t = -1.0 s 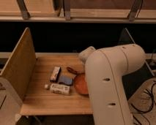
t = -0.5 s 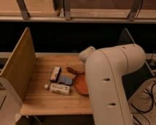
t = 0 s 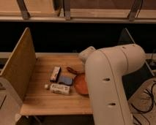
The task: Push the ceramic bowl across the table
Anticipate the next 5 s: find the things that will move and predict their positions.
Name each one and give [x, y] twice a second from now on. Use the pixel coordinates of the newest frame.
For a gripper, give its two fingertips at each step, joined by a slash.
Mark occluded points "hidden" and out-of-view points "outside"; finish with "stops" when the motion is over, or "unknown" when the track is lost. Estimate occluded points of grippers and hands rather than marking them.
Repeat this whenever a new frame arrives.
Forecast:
robot's right gripper: [88, 82]/[100, 75] [88, 82]/[100, 75] [88, 82]/[100, 75] [86, 79]/[98, 71] [84, 76]/[92, 70] [82, 78]/[89, 73] [77, 78]/[82, 72] [69, 81]/[74, 75] [69, 82]/[74, 76] [66, 83]/[70, 77] [67, 84]/[70, 78]

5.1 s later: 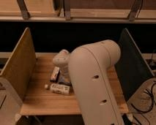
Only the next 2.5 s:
blue sponge: [66, 81] [66, 81] [66, 81] [66, 81] [68, 81] [70, 81]
robot's right gripper: [67, 84]/[71, 78] [74, 82]/[78, 77] [77, 82]/[82, 77] [77, 82]/[81, 77] [70, 79]/[73, 72] [70, 83]/[73, 77]

